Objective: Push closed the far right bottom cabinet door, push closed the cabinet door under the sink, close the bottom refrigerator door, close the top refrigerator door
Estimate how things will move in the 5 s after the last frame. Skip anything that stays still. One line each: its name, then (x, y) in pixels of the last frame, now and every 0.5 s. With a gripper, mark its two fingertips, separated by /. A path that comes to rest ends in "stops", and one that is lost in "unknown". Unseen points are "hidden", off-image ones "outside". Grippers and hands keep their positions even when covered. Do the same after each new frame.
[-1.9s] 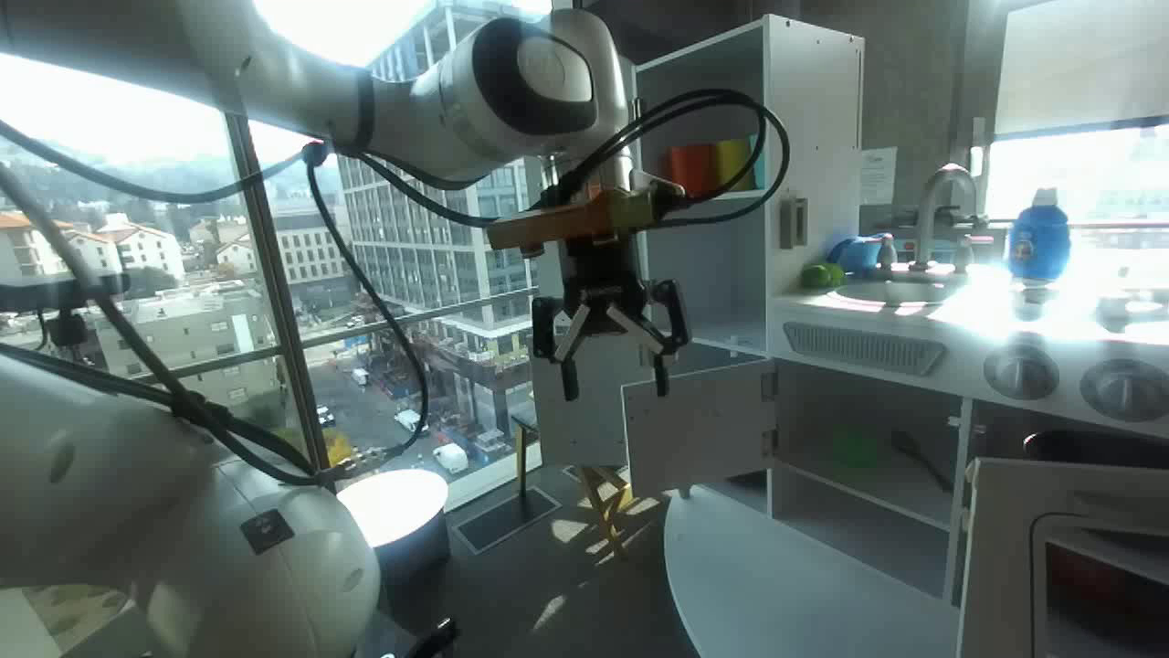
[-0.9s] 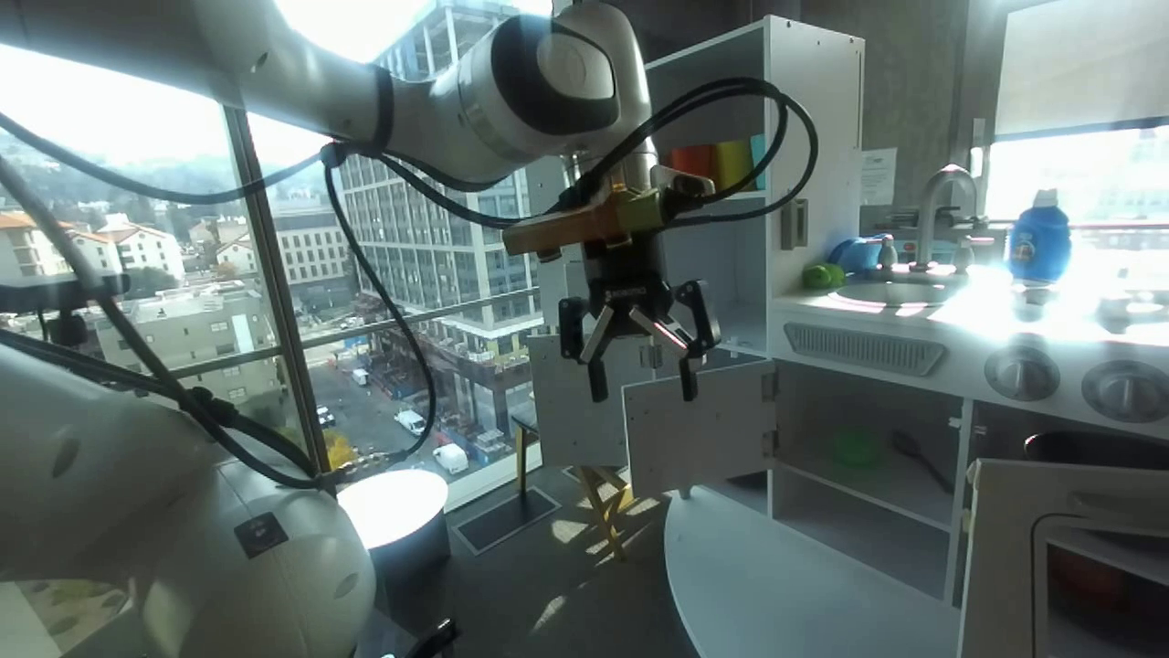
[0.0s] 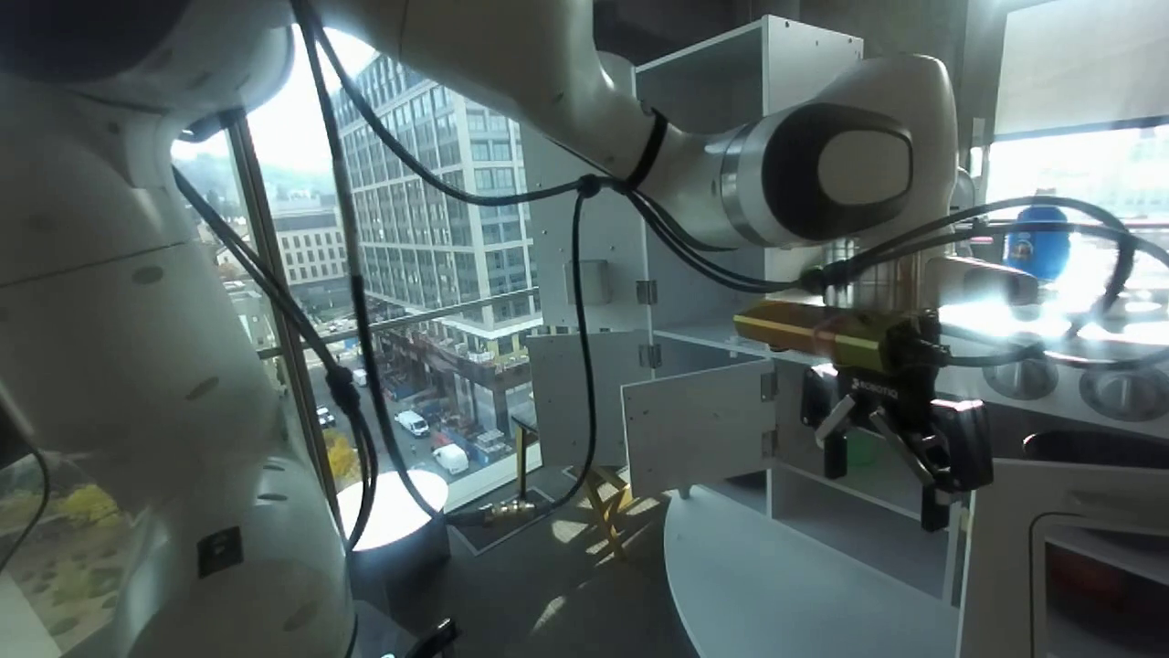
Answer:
white oven door with window: (1081, 585) (1080, 583) (1070, 555) stops
white cabinet door with gray handle: (698, 428) (698, 428) (698, 428) (698, 428) (698, 428) (698, 428) (698, 428) (701, 430) (749, 457) (799, 468) (798, 466)
gripper: (937, 528)/(841, 482) (1083, 585)/(980, 512) (1121, 492)/(1028, 429) (955, 432)/(880, 390) (754, 387)/(693, 368) (612, 352)/(562, 344) (592, 368)/(546, 360) (638, 390)/(592, 382) (742, 397)/(686, 393) (833, 402)/(769, 393) (826, 407)/(762, 396)

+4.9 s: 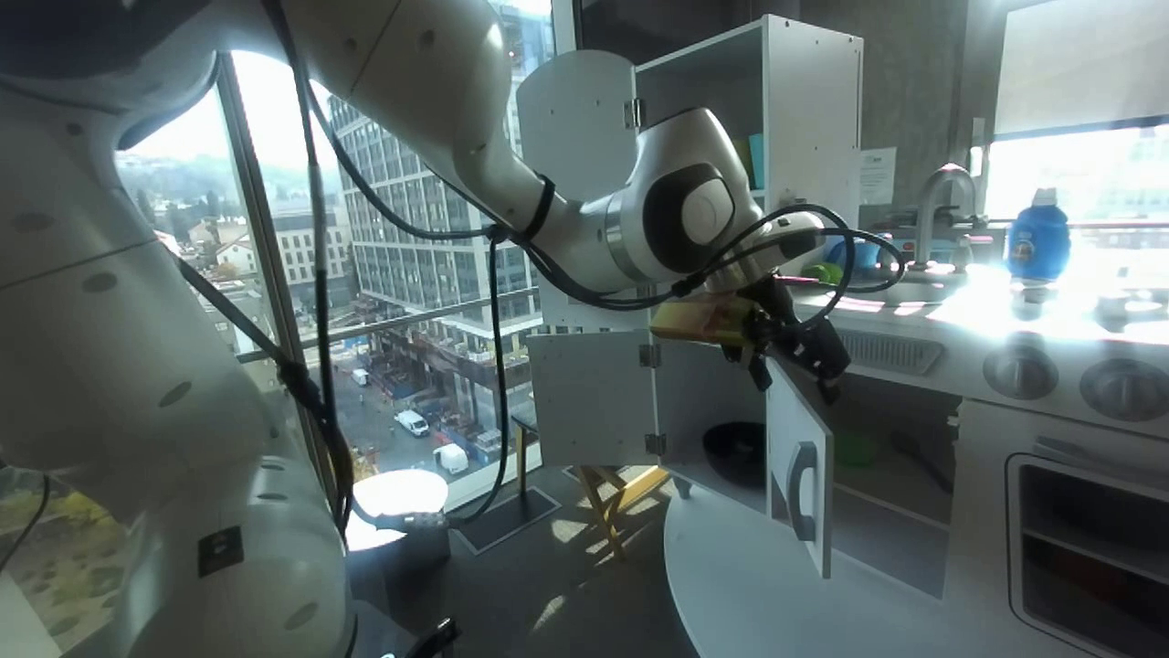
white cabinet door with gray handle: (796, 466) (806, 467) (816, 467) (832, 464) (857, 453) stops
gripper: (832, 400)/(769, 389) (776, 462)/(713, 447) (785, 451)/(724, 437) (854, 427)/(793, 409) (912, 419)/(848, 400) (902, 430)/(843, 413) (783, 487)/(730, 473) (629, 449)/(589, 442) (538, 403)/(513, 388) (531, 372)/(513, 351) (550, 346)/(536, 324)

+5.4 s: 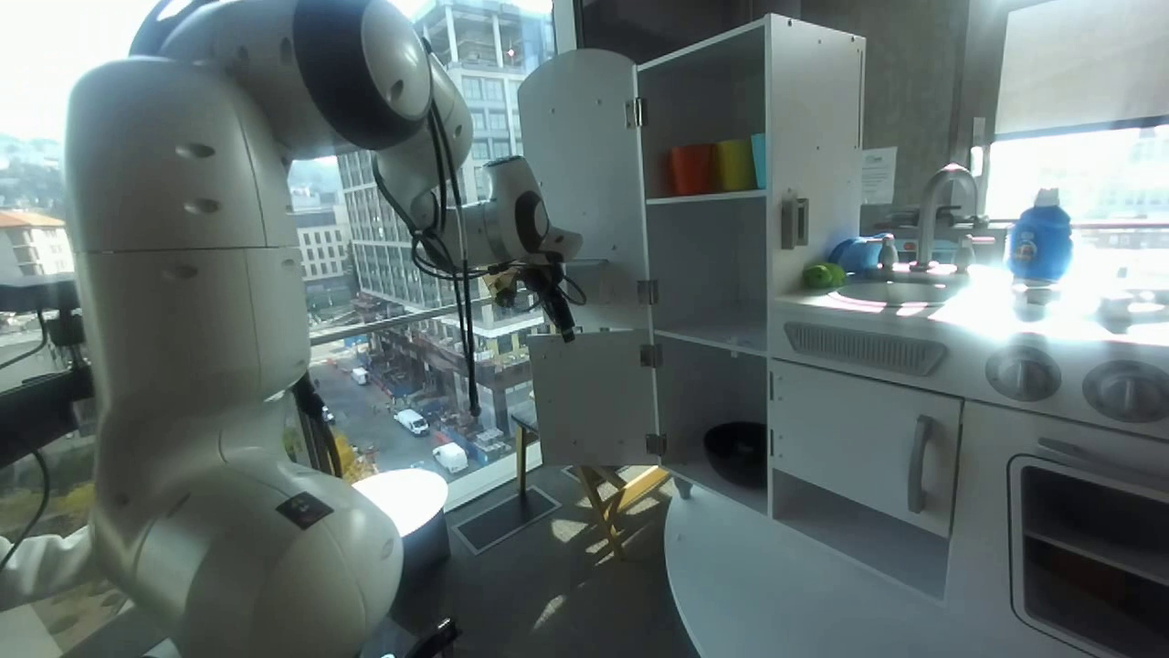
small white refrigerator door: (592, 398) (592, 400) (602, 419) (672, 438) (700, 428) stops
gripper: (569, 340)/(554, 319) (594, 360)/(579, 339) (627, 375)/(609, 356) (697, 359)/(667, 357) (702, 335)/(667, 337) (590, 320)/(554, 316) (513, 301)/(481, 299) (507, 292)/(476, 290) (478, 285)/(447, 279) (484, 228)/(456, 231) (511, 176)/(487, 180)

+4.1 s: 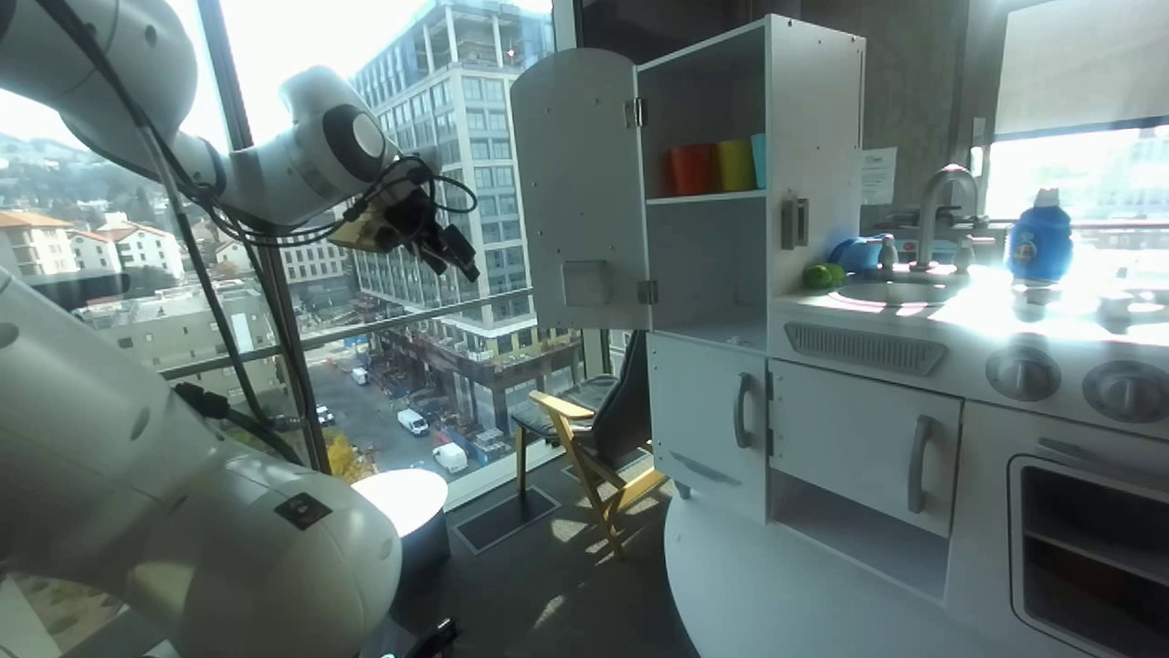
gripper: (476, 277)/(444, 272) (489, 222)/(461, 225) (512, 170)/(489, 174) (522, 146)/(502, 149) (530, 153)/(512, 155) (533, 144)/(517, 148) (555, 139)/(541, 144) (527, 151)/(516, 155) (527, 151)/(520, 158) (522, 159)/(518, 165) (531, 136)/(533, 144)

